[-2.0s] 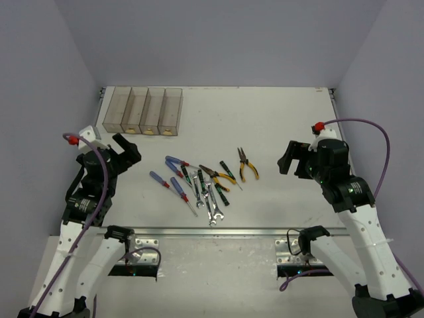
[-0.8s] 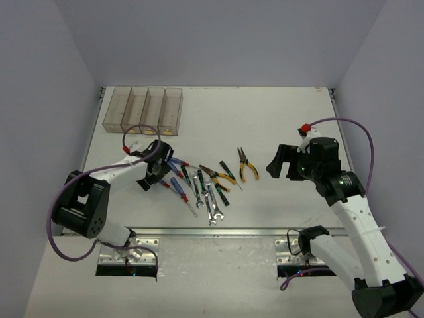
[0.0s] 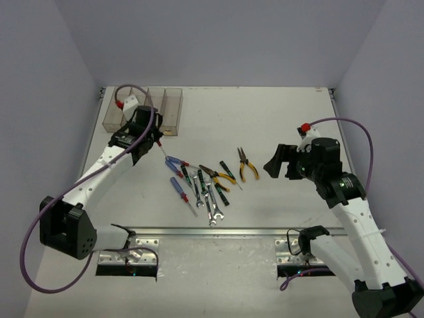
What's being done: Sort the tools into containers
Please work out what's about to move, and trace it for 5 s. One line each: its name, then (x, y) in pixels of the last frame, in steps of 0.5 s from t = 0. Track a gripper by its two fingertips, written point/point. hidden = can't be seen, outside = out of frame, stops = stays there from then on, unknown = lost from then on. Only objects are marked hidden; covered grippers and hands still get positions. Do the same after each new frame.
blue and red screwdriver: (158, 141) hidden hidden hidden (117, 115) stops
large blue and red screwdriver: (184, 195) (184, 195) (184, 195) (184, 195) (184, 195) (184, 195) (184, 195) (185, 192) (187, 168) (184, 165) (176, 137)
robot's left gripper: (149, 133)/(152, 131) (127, 69)/(129, 69) (109, 81)/(111, 82) (113, 96)/(129, 99) (102, 77)/(123, 66) (101, 135)/(123, 123) (110, 149)/(131, 139) (133, 163)/(150, 154) (169, 172)/(177, 166) (180, 162)/(183, 160) (163, 112)/(166, 111)
robot's right gripper: (265, 166)/(286, 166) (264, 168)/(285, 166) (263, 169)/(284, 167) (258, 173)/(277, 169) (218, 193)/(233, 183) (188, 200)/(195, 194) (185, 200)/(190, 196) (187, 200)/(188, 200) (188, 176)/(189, 176) (185, 179)/(185, 179) (198, 180)/(218, 170)

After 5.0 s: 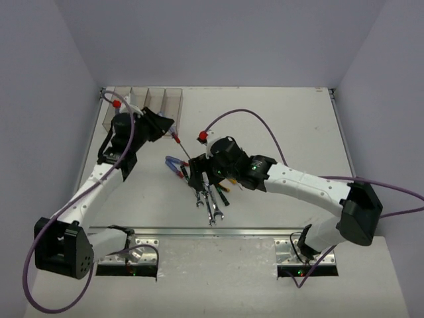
large blue and red screwdriver: (176, 137) hidden hidden (121, 114) (119, 114) (119, 115) (119, 115) (119, 115) (119, 115) hidden (119, 115)
blue and red screwdriver: (178, 174) (178, 174) (178, 174) (178, 174) (178, 174) (178, 174) (178, 174) (176, 174) (165, 176) hidden hidden
robot's left gripper: (169, 123)/(171, 121) (117, 85)/(121, 85) (110, 81)/(113, 81) (102, 91)/(123, 87) (155, 128)/(175, 115) (167, 166)/(175, 159) (170, 172)/(176, 166) (171, 172)/(173, 170) (148, 147)/(150, 146) (88, 78)/(91, 77) (109, 87)/(111, 87)
robot's right gripper: (190, 182)/(209, 171) (240, 201)/(261, 191) (238, 211)/(258, 200) (235, 212)/(255, 202) (234, 208)/(254, 198) (232, 209)/(253, 201) (232, 209)/(252, 201) (230, 209)/(251, 201) (230, 207)/(251, 199) (231, 202)/(251, 193) (232, 210)/(251, 200)

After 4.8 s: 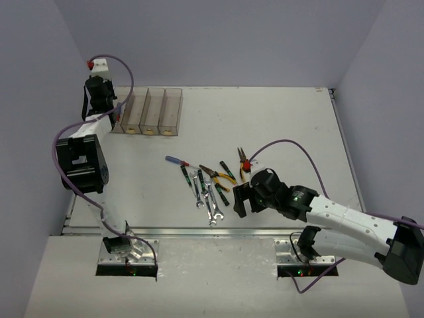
blue and red screwdriver: (182, 162) (182, 162) (182, 162) (182, 162) (182, 162) (184, 162) (188, 136) (134, 94) (120, 99) (121, 108) (121, 111)
black and green precision screwdriver: (188, 180) (188, 180) (188, 180) (188, 180) (188, 180) (184, 184) (177, 189) (171, 197) (168, 205) (167, 213) (168, 223)
robot's left gripper: (102, 85)/(105, 85) (113, 97)/(120, 98) (95, 82)/(114, 71) (161, 150)/(176, 133) (171, 169)/(182, 156) (177, 162)/(179, 160) (184, 136)/(185, 135) (121, 67)/(123, 66) (115, 81)/(118, 81) (111, 97)/(127, 101) (91, 66)/(114, 60)
robot's right gripper: (234, 208)/(254, 199) (231, 212)/(250, 202) (224, 207)/(243, 196) (225, 204)/(244, 193) (229, 207)/(247, 197) (230, 208)/(248, 198) (230, 209)/(249, 198) (233, 209)/(251, 198) (233, 216)/(251, 204) (229, 216)/(246, 204) (228, 214)/(245, 201)

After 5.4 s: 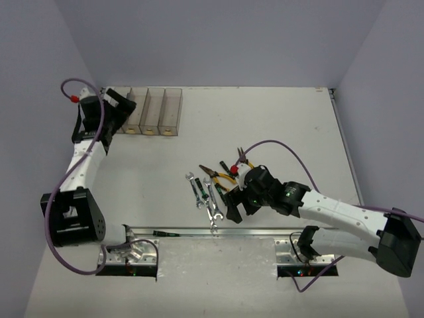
robot's left gripper: (120, 120)/(135, 104) (110, 141)/(131, 130) (111, 160)/(133, 150) (105, 164)/(127, 151) stops
robot's right gripper: (227, 216)/(243, 203) (218, 217)/(231, 204) (185, 228)/(190, 220) (175, 236)/(179, 228) (176, 240)/(179, 232) (176, 238)/(178, 232) (175, 236)/(177, 230) (175, 237)/(177, 232) (176, 235)/(178, 230) (178, 236)/(180, 231) (176, 238)/(178, 233)

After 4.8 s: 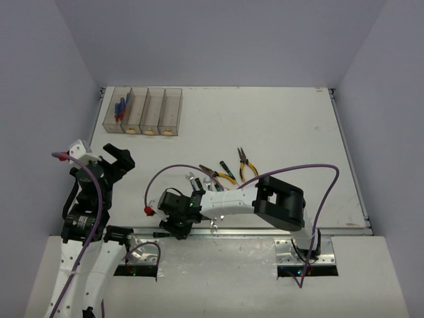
black and green precision screwdriver: (172, 235) (172, 235) (171, 234) (169, 234) (172, 232) (173, 227) (180, 198) (188, 178) (191, 173) (191, 166) hidden
robot's left gripper: (105, 165)/(127, 152) (105, 165)/(127, 152) (105, 165)/(127, 152) (104, 165)/(127, 152) (104, 165)/(126, 152) (104, 164)/(127, 152) (120, 159)/(142, 150) (174, 157)/(181, 156) (188, 156)/(190, 157) (182, 126)/(183, 126) (133, 84)/(135, 83)
robot's right gripper: (177, 238)/(179, 234) (174, 235)/(175, 231) (175, 238)/(177, 234) (171, 234)/(171, 234) (176, 233)/(176, 232) (175, 230)/(175, 229) (184, 196)/(185, 195) (191, 173)/(191, 173) (190, 172)/(190, 172) (193, 175)/(211, 162) (230, 182)/(251, 172)

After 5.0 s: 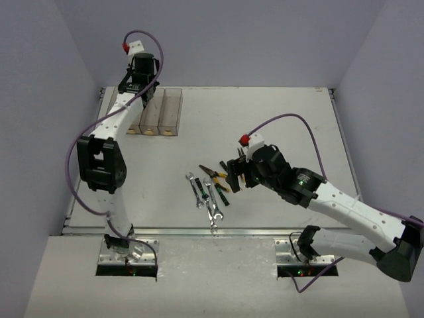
black and green precision screwdriver: (203, 192) (203, 192) (203, 192) (203, 192) (203, 192) (208, 189) (208, 176) (204, 181) (192, 166) (155, 119) hidden
robot's left gripper: (143, 79)/(145, 79) (129, 85)/(131, 85) (122, 92)/(143, 92) (126, 119)/(147, 109) (128, 157)/(151, 151) (131, 157)/(154, 152) (178, 167)/(186, 168) (193, 166)/(195, 168) (197, 159)/(198, 160) (153, 91)/(155, 90) (123, 81)/(125, 81)
robot's right gripper: (227, 178)/(248, 168) (231, 191)/(251, 180) (227, 193)/(246, 182) (205, 182)/(214, 176) (200, 189)/(206, 185) (203, 186)/(204, 185) (205, 174)/(205, 173) (198, 177)/(198, 176) (194, 179)/(201, 172) (239, 174)/(261, 167) (244, 191)/(266, 182)

